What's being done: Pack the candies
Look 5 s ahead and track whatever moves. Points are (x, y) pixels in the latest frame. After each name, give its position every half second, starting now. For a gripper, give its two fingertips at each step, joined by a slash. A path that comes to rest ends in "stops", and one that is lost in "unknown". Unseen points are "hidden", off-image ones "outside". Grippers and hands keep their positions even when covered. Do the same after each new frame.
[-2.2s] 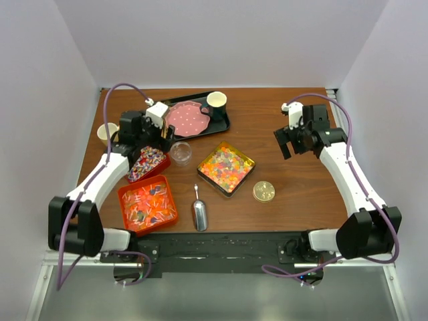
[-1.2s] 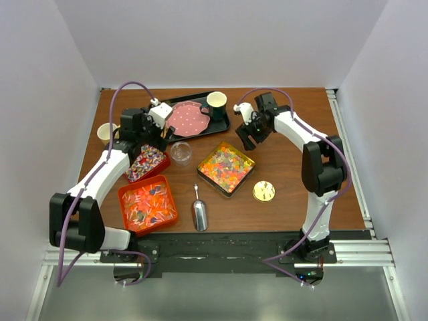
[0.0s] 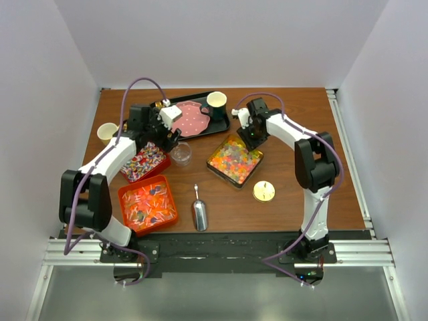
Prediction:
gold tin of colorful candies: (235, 160) (250, 151) (253, 149) stops
clear glass jar: (181, 153) (181, 154) (181, 153) (197, 163) (216, 198) (224, 208) stops
metal scoop: (199, 211) (199, 211) (199, 211) (199, 211) (196, 211) (194, 211) (194, 211) (194, 211) (194, 211) (197, 210) (192, 202)
robot's left gripper: (165, 131)/(177, 144) (181, 145)/(188, 155) (187, 155)/(187, 156) (195, 162)/(195, 162) (216, 211)/(216, 211) (227, 216)/(227, 216) (226, 200)/(228, 217) (177, 185)/(197, 196) (177, 210)/(197, 217) (187, 211)/(203, 217) (191, 205)/(205, 210)
robot's right gripper: (250, 150)/(255, 146) (269, 141)/(275, 138) (263, 130)/(274, 125) (273, 128)/(286, 121) (285, 137)/(301, 131) (294, 150)/(311, 144) (295, 149)/(313, 145) (291, 143)/(309, 139) (290, 137)/(308, 133) (290, 137)/(307, 133) (289, 141)/(306, 137)

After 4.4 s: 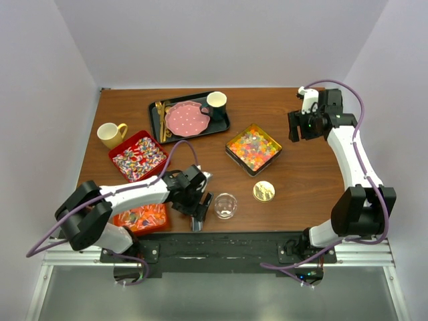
metal scoop: (197, 211) (193, 203) (190, 194) (200, 178) (202, 172) (203, 172) (204, 170) (210, 170) (212, 175) (214, 173) (213, 166)
robot's left gripper: (186, 212)/(203, 219) (191, 206)/(204, 211) (181, 194)/(194, 198) (205, 172)/(208, 181) (201, 170)/(201, 176) (203, 168)/(201, 172) (201, 162)/(199, 165) (173, 148)/(178, 163) (184, 156)/(185, 171) (191, 161)/(192, 175) (192, 160)/(192, 176)
robot's right gripper: (290, 137)/(307, 133) (289, 140)/(306, 136) (283, 140)/(299, 134) (254, 147)/(263, 130) (232, 177)/(232, 155) (225, 176)/(223, 160) (222, 165)/(222, 164) (234, 172)/(234, 170) (229, 179)/(229, 178) (230, 177)/(230, 175) (230, 171)/(230, 170)

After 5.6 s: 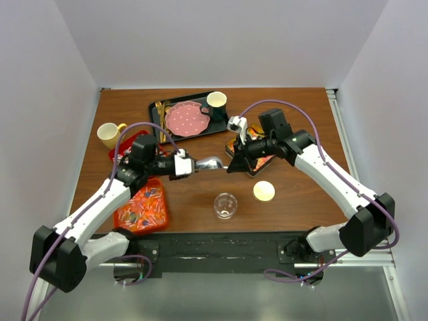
metal scoop: (213, 165) (211, 167) (209, 176) (206, 164) (205, 148) (205, 145) (205, 143) (204, 143) (204, 143) (203, 140) (212, 136)
robot's left gripper: (197, 161)/(198, 170) (196, 158)/(196, 162) (198, 164)/(198, 164) (190, 150)/(190, 150) (190, 141)/(190, 141) (189, 140)/(189, 140) (189, 139)/(189, 139) (188, 139)/(188, 139) (188, 140)/(188, 140) (188, 139)/(188, 139) (167, 125)/(170, 125)
robot's right gripper: (227, 170)/(228, 169) (226, 171)/(227, 170) (231, 166)/(235, 150) (235, 179)/(239, 157) (222, 168)/(224, 152) (216, 164)/(216, 154) (216, 158)/(216, 149) (218, 157)/(219, 145) (217, 150)/(218, 146) (217, 146)/(217, 144) (238, 131)/(239, 128)

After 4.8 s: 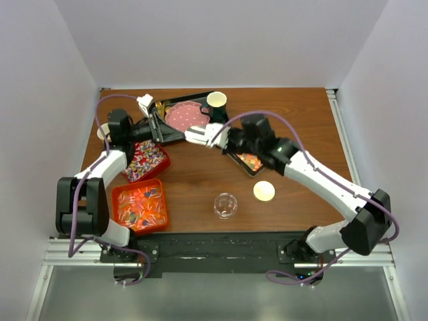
metal scoop: (202, 136) (223, 136) (227, 142) (227, 142) (229, 142) (233, 143) (243, 139) (245, 132) (253, 120) (260, 116) (247, 126)
orange tray of lollipops: (140, 207) (140, 207) (140, 207) (140, 207) (143, 208) (169, 198) (194, 176) (198, 166) (203, 163) (209, 162) (211, 160)
robot's left gripper: (183, 135)/(184, 134) (166, 155)/(171, 154) (163, 194)/(168, 193) (156, 193)/(164, 192) (166, 196)/(167, 196) (195, 202)/(195, 202) (218, 181)/(218, 181) (215, 177)/(215, 177) (214, 179)/(214, 179) (224, 164)/(224, 170) (211, 124)/(211, 124)
robot's right gripper: (222, 139)/(222, 137) (239, 141)/(240, 139) (243, 147)/(244, 145) (243, 148)/(244, 145) (244, 147)/(245, 145) (248, 148)/(249, 146) (258, 145)/(259, 143) (260, 141)/(261, 140) (272, 129)/(273, 127) (279, 123)/(280, 121) (257, 142)/(258, 140)

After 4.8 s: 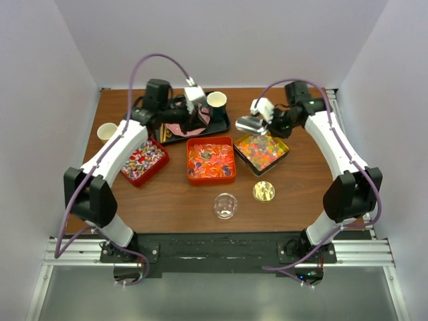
metal scoop: (254, 126) (236, 125) (229, 127) (231, 131) (228, 139) (227, 145) (225, 147) (224, 148) (228, 147) (225, 154) (214, 162)
robot's left gripper: (208, 126)/(208, 126) (217, 125)/(217, 125) (217, 131)/(217, 131) (182, 140)/(186, 140) (178, 186)/(178, 186) (182, 190)/(182, 190) (188, 186)/(188, 186) (191, 185)/(191, 185) stops
robot's right gripper: (272, 135)/(272, 133) (248, 134)/(248, 132) (241, 130)/(241, 128) (244, 129)/(244, 127) (237, 132)/(236, 130) (235, 136)/(234, 135) (232, 141)/(231, 139) (229, 143)/(227, 142) (235, 139)/(234, 138) (234, 139)/(233, 137) (229, 153)/(227, 151)

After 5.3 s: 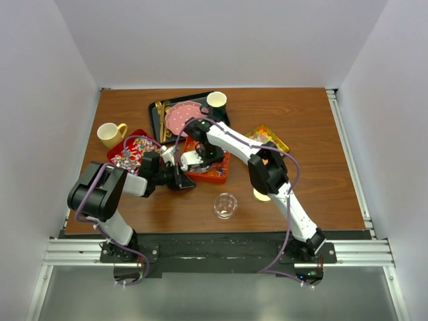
metal scoop: (203, 166) (199, 168) (205, 165) (218, 160) (242, 178) (240, 189) (238, 194) (230, 186) (217, 172) (216, 163) (215, 154)
robot's left gripper: (194, 183)/(194, 183) (186, 180)/(187, 180) (180, 174)/(182, 174) (168, 152)/(172, 152) (164, 151)/(168, 152) (158, 154)/(162, 154) (157, 156)/(161, 155) (157, 156)/(162, 156) (178, 156)/(178, 156) (184, 151)/(184, 151) (171, 151)/(171, 151)
robot's right gripper: (220, 161)/(220, 160) (217, 171)/(217, 169) (221, 162)/(221, 160) (235, 165)/(235, 164) (263, 176)/(263, 174) (266, 181)/(266, 179) (261, 182)/(260, 180) (260, 178)/(259, 176) (240, 167)/(240, 165) (215, 152)/(215, 150) (233, 150)/(233, 148)

